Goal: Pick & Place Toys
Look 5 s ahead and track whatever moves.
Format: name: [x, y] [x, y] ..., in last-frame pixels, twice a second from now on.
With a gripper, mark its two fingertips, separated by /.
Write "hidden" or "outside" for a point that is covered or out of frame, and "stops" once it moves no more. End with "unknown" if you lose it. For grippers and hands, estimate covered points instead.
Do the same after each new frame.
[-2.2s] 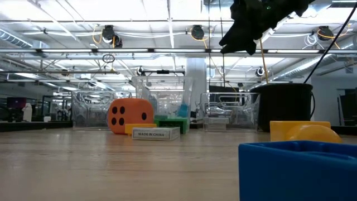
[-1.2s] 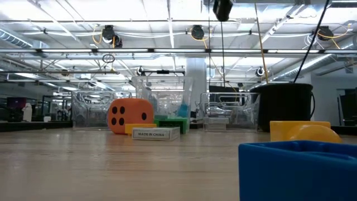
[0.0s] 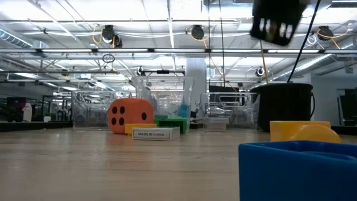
yellow toy block with rounded bump: [305, 136] [305, 136] [307, 136] [320, 137] [323, 136] hidden hidden hidden hidden hidden hidden
robot's right gripper: outside/[254, 15] [277, 50]/[273, 80] [273, 71]/[270, 101] [306, 93]/[299, 127] [307, 105]/[302, 124] [291, 92]/[291, 92] outside outside outside stops

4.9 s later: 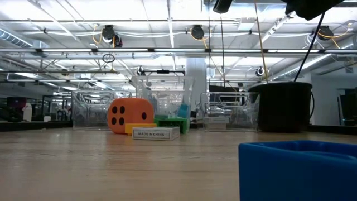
yellow toy block with rounded bump: hidden hidden hidden hidden [169, 1] [173, 31] [171, 62] [169, 86] [168, 99] [168, 106] hidden
robot's left gripper: outside outside outside outside outside [175, 34]/[178, 31] [171, 64]/[174, 62] [167, 87]/[170, 85] [165, 105]/[167, 104] [165, 106]/[168, 105] [164, 100]/[170, 99]
robot's right gripper: outside outside outside outside outside/[199, 0] outside [203, 9]/[200, 22] [198, 35]/[199, 45] [199, 42]/[200, 53] [201, 51]/[203, 62] [200, 45]/[201, 56]

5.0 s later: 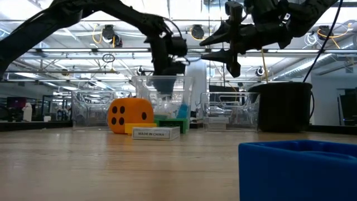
robot's left gripper: [164, 100]/[170, 99] [174, 45]/[182, 38] outside outside outside outside outside outside outside [113, 78]/[116, 68] [129, 119]/[133, 117]
robot's right gripper: [200, 45]/[201, 56] [199, 39]/[200, 51] [197, 15]/[196, 30] outside/[196, 14] outside outside [132, 7]/[142, 25] [144, 34]/[151, 44] [140, 39]/[149, 53] [185, 73]/[191, 81] [217, 78]/[223, 80]

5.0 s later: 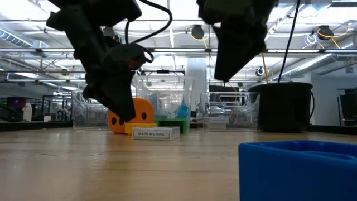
white playing card box: [156, 133] [156, 133] [159, 134] [171, 134] [176, 134] [176, 134] [176, 134] [176, 134] [176, 134] [176, 134] [190, 134]
robot's left gripper: [129, 119]/[133, 117] [129, 126]/[133, 125] [132, 136]/[137, 135] [170, 113]/[175, 107] [173, 23]/[174, 11] outside outside outside outside outside outside
robot's right gripper: [217, 78]/[223, 80] [237, 72]/[243, 76] [245, 72]/[252, 81] [229, 57]/[233, 63] outside/[203, 1] [167, 0]/[167, 0] [158, 75]/[158, 75] [151, 78]/[162, 85] [141, 80]/[164, 94] [131, 86]/[154, 107] [169, 117]/[195, 127]

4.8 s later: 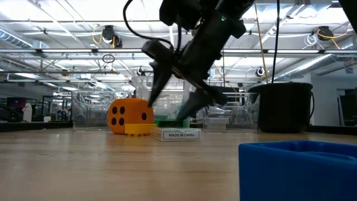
white playing card box: [176, 134] [216, 133] [224, 133] [224, 133] [224, 133] [224, 133] [224, 133] [224, 133] [224, 133] [228, 133] [223, 90]
robot's right gripper: [151, 105]/[176, 120] [202, 125]/[225, 127] [206, 110]/[228, 112] [207, 113]/[229, 114] [203, 111]/[226, 114] [199, 110]/[222, 113] [201, 120]/[232, 123] [205, 132]/[237, 136] [209, 136]/[241, 140] [218, 138]/[243, 140] [208, 90]/[230, 100]

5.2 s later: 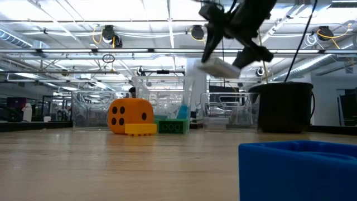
white playing card box: [219, 68] [218, 42] [224, 49] [222, 67] [221, 86] [219, 104] [218, 107] [218, 110] [218, 110] [216, 114] [216, 114]
robot's right gripper: [204, 64]/[225, 77] [210, 37]/[225, 50] [216, 48]/[230, 53] [208, 72]/[223, 75] [207, 88]/[223, 91] [209, 102]/[225, 105] [209, 108]/[226, 110] [207, 108]/[225, 110] [208, 108]/[225, 110] [205, 107]/[225, 110] [206, 97]/[225, 102]

